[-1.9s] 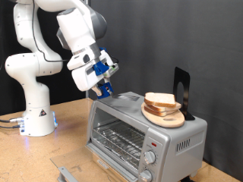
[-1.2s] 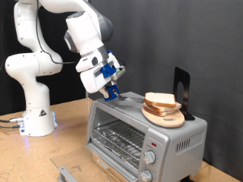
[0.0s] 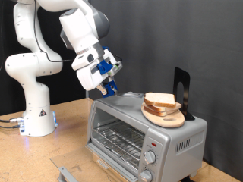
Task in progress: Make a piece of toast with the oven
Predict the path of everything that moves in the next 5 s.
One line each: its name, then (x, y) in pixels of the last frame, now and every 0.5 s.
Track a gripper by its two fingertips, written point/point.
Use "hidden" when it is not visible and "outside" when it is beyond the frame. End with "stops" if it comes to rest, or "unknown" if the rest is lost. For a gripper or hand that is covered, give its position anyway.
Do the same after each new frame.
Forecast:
metal spatula with blue grip block: (115, 91) (115, 91) (116, 92) (117, 94) (117, 96) (118, 93) (119, 92) (119, 91) (122, 91) (124, 92) (130, 93)
gripper: (107, 92)/(112, 87) (106, 91)/(111, 87) (107, 92)/(112, 88) (109, 96)/(113, 92) (110, 97)/(114, 92) (111, 94)/(115, 90) (111, 92)/(116, 87) (111, 92)/(116, 87) (114, 90)/(119, 86) (116, 92)/(120, 88) (123, 92)/(127, 88)

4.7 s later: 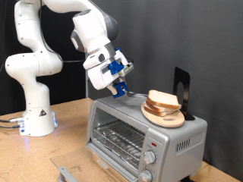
slice of white bread: (163, 99) (165, 100) (168, 100) (169, 100) (168, 99) (168, 99) (168, 100) stops
metal spatula with blue grip block: (126, 91) (132, 94) (139, 95) (140, 95) (140, 95) (139, 94) (138, 92) (136, 90) (130, 91) (124, 96) (123, 96)
gripper: (118, 92)/(122, 88) (126, 93)/(130, 90) (131, 96)/(136, 92) (135, 95)/(139, 92) (132, 96)/(137, 91) (132, 96)/(136, 91) (132, 93)/(136, 89) (128, 91)/(132, 86) (124, 91)/(126, 86) (118, 97)/(120, 94) (118, 98)/(119, 95)

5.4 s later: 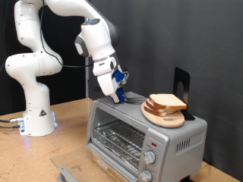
metal spatula with blue grip block: (123, 96) (123, 96) (123, 96) (123, 96) (123, 96) (123, 96) (124, 94) (124, 89) (123, 85) (120, 84) (113, 87)
gripper: (118, 100)/(121, 93) (118, 95)/(121, 88) (117, 96)/(120, 89) (115, 98)/(117, 91) (117, 98)/(118, 91) (117, 97)/(118, 93) (117, 97)/(118, 93) (118, 90)/(119, 87) (116, 88)/(117, 84) (114, 85)/(115, 82) (107, 91)/(108, 87)

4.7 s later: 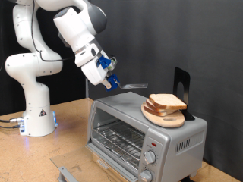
metal spatula with blue grip block: (118, 83) (109, 90) (104, 96) (107, 95) (111, 95) (116, 96) (117, 97) (118, 97) (120, 97) (123, 94) (127, 92)
gripper: (111, 86)/(112, 82) (104, 94)/(105, 91) (95, 101)/(96, 97) (97, 101)/(98, 97) (104, 98)/(104, 95) (109, 99)/(109, 95) (112, 99)/(112, 95) (112, 100)/(111, 96) (113, 100)/(112, 97) (116, 96)/(116, 93) (120, 92)/(120, 89)

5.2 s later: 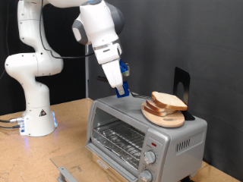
slice of white bread: (169, 101) (169, 102) (168, 101) (168, 101) (168, 100) (167, 100) (162, 96) (156, 91) (145, 88) (122, 88) (109, 86)
metal spatula with blue grip block: (128, 91) (129, 94) (134, 97) (138, 98) (141, 99) (142, 98) (136, 96) (131, 91) (119, 89) (96, 90) (83, 89)
gripper: (122, 92)/(122, 89) (123, 97)/(123, 94) (128, 100)/(128, 97) (132, 102)/(133, 99) (136, 102)/(136, 98) (137, 101)/(137, 98) (131, 99)/(132, 96) (126, 96)/(126, 92) (118, 88)/(118, 85) (91, 94)/(91, 90) (77, 93)/(78, 89)

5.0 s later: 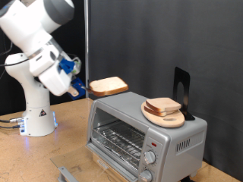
slice of white bread: (109, 86) (90, 103) (83, 114) (83, 122) (86, 134) (92, 140) (102, 138) (110, 135) (117, 134) (122, 132) (122, 133)
metal spatula with blue grip block: (83, 89) (64, 104) (57, 114) (57, 122) (61, 134) (68, 140) (79, 137) (88, 134) (95, 132) (101, 130) (101, 131)
gripper: (77, 93)/(78, 89) (54, 110)/(56, 106) (51, 118)/(53, 113) (42, 128)/(44, 123) (46, 142)/(48, 137) (61, 144)/(62, 139) (73, 141)/(73, 137) (82, 136)/(83, 132) (89, 134)/(89, 131) (95, 133)/(95, 129) (98, 132)/(97, 129)

